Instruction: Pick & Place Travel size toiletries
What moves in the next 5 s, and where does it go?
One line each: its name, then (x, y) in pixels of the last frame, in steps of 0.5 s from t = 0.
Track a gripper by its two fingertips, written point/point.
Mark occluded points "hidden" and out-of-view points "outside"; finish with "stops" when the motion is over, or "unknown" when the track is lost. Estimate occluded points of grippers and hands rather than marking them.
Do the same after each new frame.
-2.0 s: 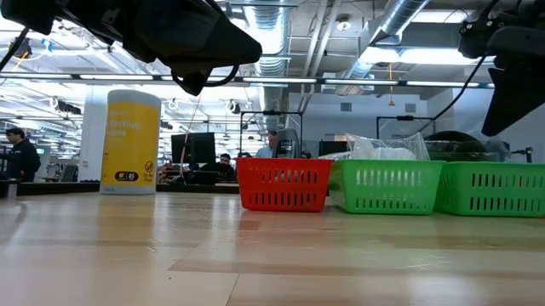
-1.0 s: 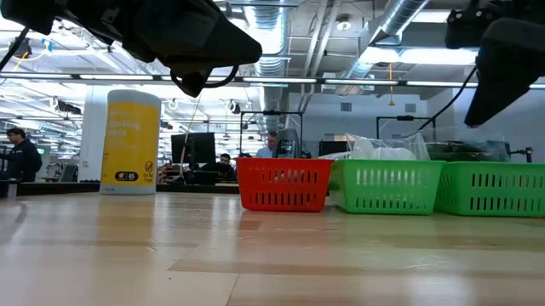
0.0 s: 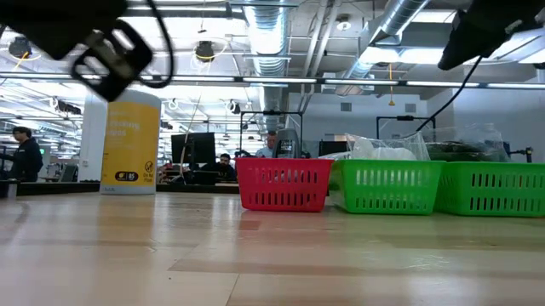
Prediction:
robot's left gripper: (137, 15)/(137, 15) outside outside outside outside outside outside outside outside outside outside
robot's right gripper: (446, 58)/(440, 69) (446, 54)/(439, 65) (445, 54)/(439, 65) (445, 55)/(439, 66) (443, 55)/(438, 65) (442, 55)/(436, 65) (441, 55)/(435, 65) (441, 96)/(434, 100) (435, 94)/(430, 98) (434, 87)/(429, 91) (434, 87)/(429, 91)

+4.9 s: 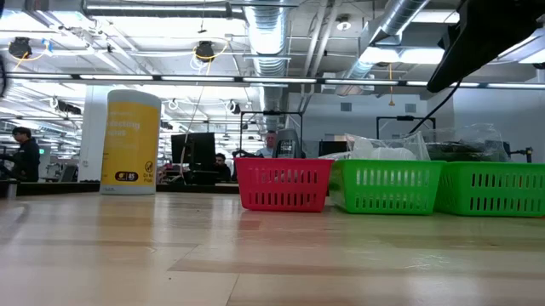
white Vanity Pack bag: hidden hidden (41, 70) (148, 53) (254, 37) (299, 32) (302, 35) (309, 22) (312, 13) (333, 45) (369, 98)
robot's left gripper: outside outside (77, 31)/(77, 31) (221, 11)/(221, 11) outside (287, 6)/(287, 6) (288, 7)/(288, 7) outside outside outside outside
robot's right gripper: (434, 87)/(429, 91) (428, 88)/(424, 92) (423, 81)/(419, 86) (406, 54)/(401, 62) (362, 22)/(360, 32) outside/(336, 11) outside/(326, 11) outside/(317, 18) (316, 3)/(316, 5) (330, 32)/(330, 33) (369, 87)/(369, 87)

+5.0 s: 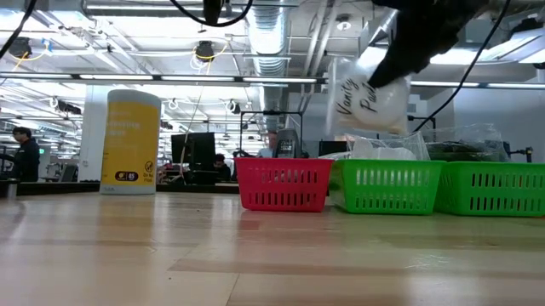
white Vanity Pack bag: (369, 98) (375, 111) (380, 124) (385, 137) (384, 147) (382, 152) stops
robot's left gripper: outside outside outside outside outside outside outside outside outside (184, 11)/(183, 5) (148, 28)/(146, 23)
robot's right gripper: (369, 87)/(369, 87) (391, 97)/(391, 97) (392, 106)/(392, 106) (382, 128)/(382, 128) (383, 143)/(383, 144) (385, 145)/(382, 146) (387, 138)/(379, 140) (393, 100)/(381, 110) (424, 37)/(414, 54) (443, 10)/(434, 26) (461, 18)/(453, 33)

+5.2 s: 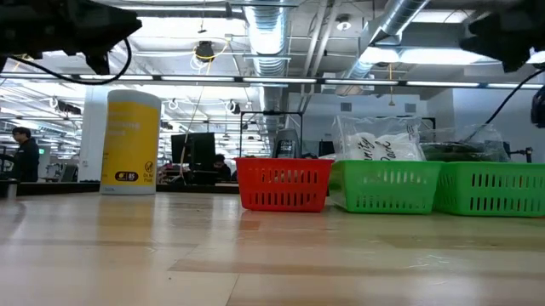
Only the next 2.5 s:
robot's left gripper: (142, 23)/(140, 18) (128, 6)/(124, 0) (124, 2)/outside (130, 15)/(126, 9) (132, 19)/(127, 14) (135, 23)/(131, 17)
robot's right gripper: (467, 27)/(459, 41) (511, 21)/(488, 38) outside/(519, 17) outside/(518, 18) outside/(517, 19) (453, 40)/(448, 53)

